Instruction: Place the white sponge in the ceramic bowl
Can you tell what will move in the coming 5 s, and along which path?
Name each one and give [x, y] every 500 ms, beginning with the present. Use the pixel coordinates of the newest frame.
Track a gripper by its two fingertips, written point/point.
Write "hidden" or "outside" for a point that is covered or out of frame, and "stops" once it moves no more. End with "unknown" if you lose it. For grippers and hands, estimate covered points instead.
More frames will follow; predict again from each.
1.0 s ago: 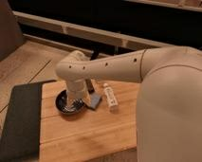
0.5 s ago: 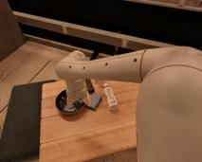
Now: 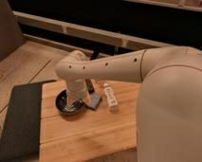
robot's right gripper: [70, 106]/[90, 104] [70, 106]/[90, 104] [70, 106]/[90, 104] [68, 100]/[88, 99] [74, 82]/[92, 83] [75, 83]/[94, 85] [88, 90]/[104, 96] [87, 94]/[102, 100] [87, 97]/[102, 102] [88, 97]/[104, 101] [92, 98]/[107, 101]

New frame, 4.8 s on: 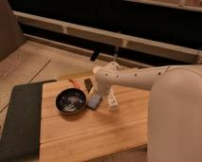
gray-blue sponge: [94, 101] [94, 101] [94, 101] [94, 101] [93, 101] [94, 102] [94, 100] [92, 96] [77, 100] [68, 102] [69, 102]
robot's right gripper: [90, 96]/[106, 99] [92, 100]/[108, 103] [91, 100]/[106, 103] [89, 100]/[104, 102] [90, 104]/[103, 106] [94, 103]/[97, 104] [93, 99]/[95, 99] [89, 95]/[90, 95] [71, 98]/[72, 98] [67, 100]/[69, 99] [64, 100]/[72, 99]

